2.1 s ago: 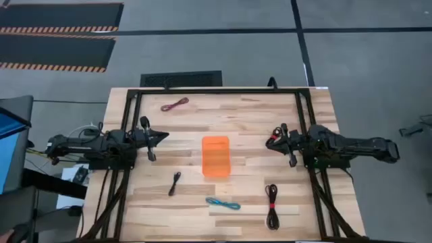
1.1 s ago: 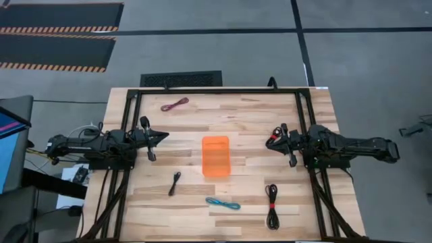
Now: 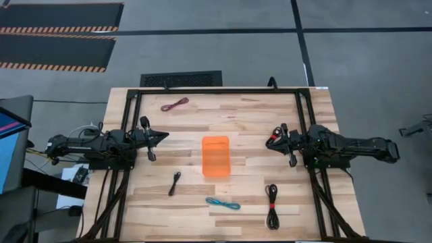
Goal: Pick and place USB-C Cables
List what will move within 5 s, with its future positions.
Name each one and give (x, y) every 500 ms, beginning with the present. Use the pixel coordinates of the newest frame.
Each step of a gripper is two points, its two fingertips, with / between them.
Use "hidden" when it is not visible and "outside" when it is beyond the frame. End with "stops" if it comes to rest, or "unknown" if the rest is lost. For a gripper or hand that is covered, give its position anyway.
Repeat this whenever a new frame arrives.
robot's left gripper: (169, 134)/(169, 134) (168, 132)/(168, 132) (169, 135)/(169, 135) (168, 132)/(168, 132) (166, 122)/(168, 126) (161, 109)/(165, 114) (167, 106)/(170, 111) (164, 99)/(168, 103) (169, 96)/(173, 100) (173, 99)/(176, 103) (172, 101)/(175, 105)
robot's right gripper: (268, 148)/(267, 147) (268, 148)/(267, 147) (268, 148)/(267, 146) (269, 134)/(269, 133) (265, 131)/(265, 130) (260, 120)/(261, 116) (243, 122)/(246, 117) (227, 129)/(231, 124) (227, 131)/(231, 126) (228, 135)/(232, 129) (228, 135)/(232, 130)

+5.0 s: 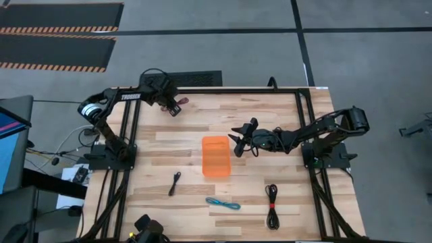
maroon coiled cable: (175, 105) (175, 105) (179, 108) (203, 125) (215, 153) (215, 160) stops
robot's left gripper: (172, 101)/(175, 105) (173, 104)/(175, 108) (177, 109)/(178, 110) (202, 125)/(202, 125) (215, 151)/(215, 152) (216, 152)/(215, 156) (205, 148)/(204, 155) (177, 172)/(178, 179) (175, 171)/(175, 177) (175, 163)/(176, 169) (176, 171)/(178, 177)
robot's right gripper: (228, 135)/(232, 130) (228, 136)/(232, 130) (228, 136)/(232, 131) (237, 126)/(240, 123) (239, 126)/(242, 123) (239, 127)/(243, 123) (239, 128)/(243, 125) stops

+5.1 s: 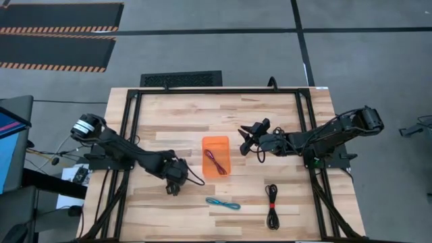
thin black coiled cable: (175, 184) (175, 182) hidden (195, 166) (210, 157) (213, 158) stops
robot's left gripper: (177, 171)/(178, 177) (178, 172)/(178, 172) (188, 158)/(188, 158) (205, 147)/(205, 147) (216, 154)/(216, 154) (220, 156)/(217, 158) (221, 144)/(220, 150) (209, 151)/(208, 158) (212, 181)/(210, 188) (225, 195)/(223, 201) (223, 198)/(222, 205)
robot's right gripper: (238, 130)/(241, 127) (238, 130)/(241, 127) (238, 130)/(241, 127) (239, 131)/(242, 128) (240, 131)/(243, 127) (240, 131)/(243, 127) (240, 131)/(243, 128) (242, 137)/(245, 134) (237, 145)/(239, 142) (243, 161)/(245, 157) (246, 169)/(248, 165)

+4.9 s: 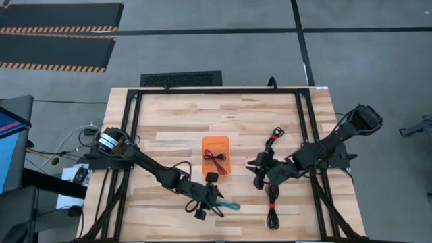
teal coiled cable: (223, 203) (224, 203) (225, 203) (228, 179) (224, 168) (220, 156) (218, 153) stops
robot's left gripper: (224, 198)/(222, 204) (222, 200)/(220, 206) (222, 203)/(222, 203) (224, 179)/(224, 180) (218, 147)/(219, 148) (216, 150)/(217, 151) (213, 148)/(219, 153) (227, 158)/(230, 167) (243, 182)/(242, 193) (270, 196)/(266, 206) (278, 196)/(275, 207)
robot's right gripper: (246, 168)/(247, 163) (248, 170)/(249, 166) (247, 168)/(249, 163) (249, 170)/(250, 166) (249, 170)/(251, 166) (250, 170)/(251, 165) (250, 170)/(251, 165) (250, 171)/(252, 167) (256, 169)/(258, 165) (269, 159)/(272, 156) (272, 157)/(275, 154)

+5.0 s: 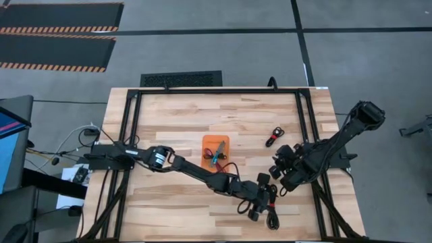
large black cable with red strap: (272, 207) (272, 207) (272, 207) (273, 207) (273, 208) (275, 215) (269, 205) (229, 171) (219, 153) (219, 156) (219, 157)
robot's left gripper: (278, 196)/(275, 207) (276, 186)/(273, 196) (273, 186)/(270, 196) (273, 186)/(270, 195) (271, 188)/(269, 195) (271, 195)/(271, 195) (267, 187)/(267, 187) (228, 159)/(228, 159) (212, 134)/(212, 134) (215, 137)/(215, 137) (215, 137)/(214, 141)
robot's right gripper: (272, 157)/(275, 154) (275, 151)/(278, 147) (273, 154)/(276, 151) (272, 155)/(275, 151) (272, 155)/(275, 151) (272, 155)/(275, 151) (273, 154)/(276, 151) (273, 156)/(276, 153) (272, 156)/(276, 153) (272, 157)/(275, 153) (270, 149)/(276, 145)

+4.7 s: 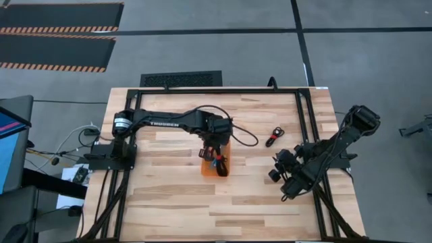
small black cable with red strap: (274, 137) hidden hidden hidden (270, 133) (264, 131) (245, 146) (236, 155) (233, 158) (227, 155) (219, 147)
robot's left gripper: (216, 141)/(216, 142) (215, 133)/(215, 139) (217, 134)/(217, 139) (198, 135)/(199, 140) (198, 136)/(199, 141) (206, 139)/(207, 143) (217, 140)/(219, 149) (221, 145)/(221, 158) (221, 149)/(222, 153) (220, 149)/(220, 149) (211, 147)/(211, 147)
robot's right gripper: (272, 157)/(275, 153) (272, 145)/(280, 140) (265, 138)/(274, 134) (270, 143)/(280, 140) (267, 145)/(276, 144) (267, 142)/(268, 142) (249, 151)/(250, 150) (242, 161)/(243, 159) (239, 165)/(240, 163) (240, 160)/(242, 155) (245, 150)/(251, 142)

